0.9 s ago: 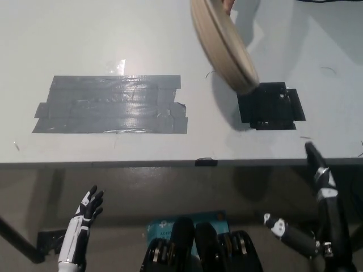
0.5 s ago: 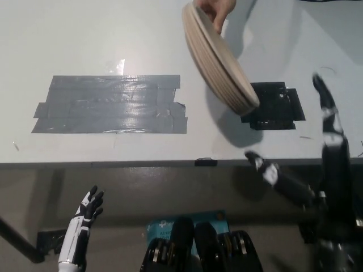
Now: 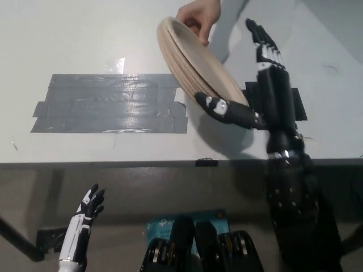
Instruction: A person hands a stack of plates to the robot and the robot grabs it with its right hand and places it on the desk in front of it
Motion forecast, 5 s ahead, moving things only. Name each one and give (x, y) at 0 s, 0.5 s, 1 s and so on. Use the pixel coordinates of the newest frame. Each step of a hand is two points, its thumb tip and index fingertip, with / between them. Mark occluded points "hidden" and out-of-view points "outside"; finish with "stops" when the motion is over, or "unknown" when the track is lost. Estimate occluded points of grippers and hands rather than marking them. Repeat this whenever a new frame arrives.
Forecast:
stack of beige paper plates: (203, 67) (188, 56) (215, 48) (218, 48) (215, 56) (218, 56) (224, 41) (242, 26) (277, 20) (291, 53) (285, 84)
left robot hand: (96, 185)/(103, 190) (99, 180)/(105, 186) (98, 179)/(104, 185) (98, 180)/(104, 185) (98, 180)/(104, 185) (98, 180)/(104, 185) (99, 179)/(105, 185) (99, 178)/(105, 184) (100, 176)/(106, 182) (99, 174)/(106, 180) (99, 173)/(105, 178)
right robot hand: (196, 96)/(248, 20) (178, 88)/(220, 16) (178, 85)/(224, 5) (178, 94)/(218, 19) (184, 102)/(218, 40) (208, 95)/(222, 63) (217, 61)/(235, 43) (229, 38)/(261, 22) (265, 32)/(293, 7) (290, 71)/(291, 47) (284, 106)/(270, 85)
human hand: (204, 44)/(186, 32) (191, 29)/(174, 18) (213, 16)/(194, 12) (224, 13)/(207, 7) (216, 23)/(201, 17) (213, 27)/(198, 22) (217, 19)/(201, 38) outside outside outside outside

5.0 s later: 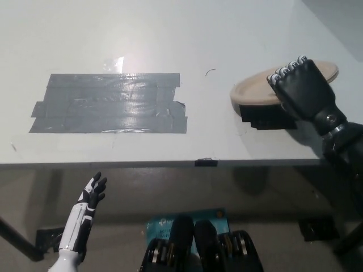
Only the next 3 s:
stack of beige paper plates: (285, 84) (272, 88) (272, 90) (272, 90) (272, 90) (271, 90) (267, 90)
left robot hand: (99, 173)/(105, 178) (100, 174)/(106, 180) (100, 178)/(107, 184) (101, 179)/(108, 185) (103, 168)/(109, 174) (105, 157)/(111, 163) (104, 165)/(111, 172)
right robot hand: (284, 106)/(270, 85) (264, 121)/(246, 79) (265, 131)/(250, 73) (270, 131)/(263, 72) (274, 116)/(283, 50) (285, 146)/(306, 68) (264, 245)/(294, 168)

